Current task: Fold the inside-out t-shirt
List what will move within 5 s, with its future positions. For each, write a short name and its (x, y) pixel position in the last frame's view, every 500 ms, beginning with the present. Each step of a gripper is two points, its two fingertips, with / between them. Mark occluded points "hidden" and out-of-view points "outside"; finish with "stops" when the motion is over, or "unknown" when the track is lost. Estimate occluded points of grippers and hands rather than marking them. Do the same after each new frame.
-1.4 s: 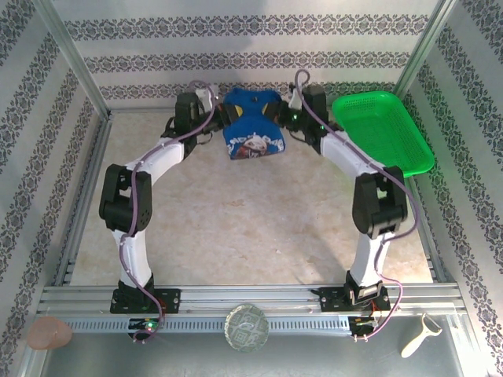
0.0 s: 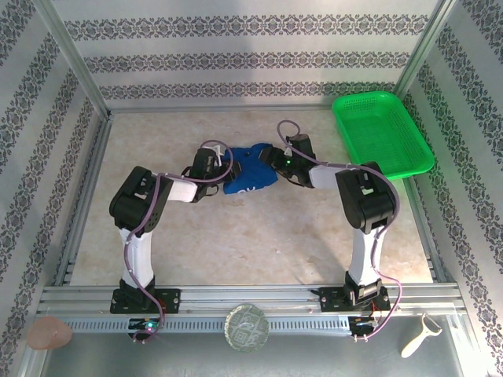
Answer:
blue t-shirt: (249, 168) (248, 168) (247, 168) (247, 168) (247, 168) (247, 168) (240, 166) (233, 165) (207, 160) (177, 154) (171, 153)
robot's left gripper: (232, 168)/(238, 167) (227, 145)/(243, 138) (237, 155)/(250, 146) (233, 142)/(246, 133) (227, 145)/(241, 135) (215, 152)/(233, 141) (220, 173)/(239, 164) (226, 172)/(227, 172) (161, 154)/(161, 154) (132, 147)/(156, 140) (129, 147)/(157, 142)
robot's right gripper: (263, 156)/(274, 164) (271, 145)/(273, 146) (260, 155)/(261, 156) (260, 141)/(261, 142) (258, 148)/(260, 150) (257, 153)/(259, 155) (256, 166)/(258, 168) (264, 152)/(270, 157) (314, 156)/(325, 166) (329, 163)/(350, 177) (349, 162)/(376, 175)

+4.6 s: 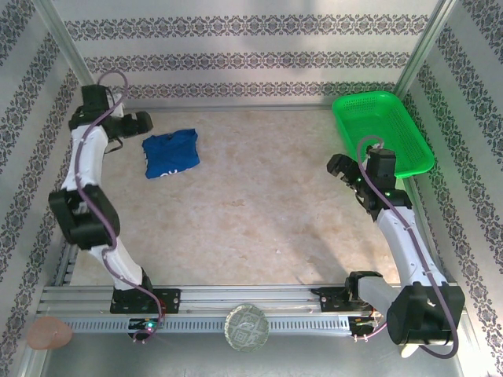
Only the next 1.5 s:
robot's left gripper: (122, 133)/(148, 126) (137, 164)/(166, 161) (147, 186)/(174, 186) (149, 170)/(176, 171)
robot's right gripper: (334, 162)/(356, 177) (344, 167)/(372, 177) (329, 172)/(357, 174) (329, 170)/(356, 171)

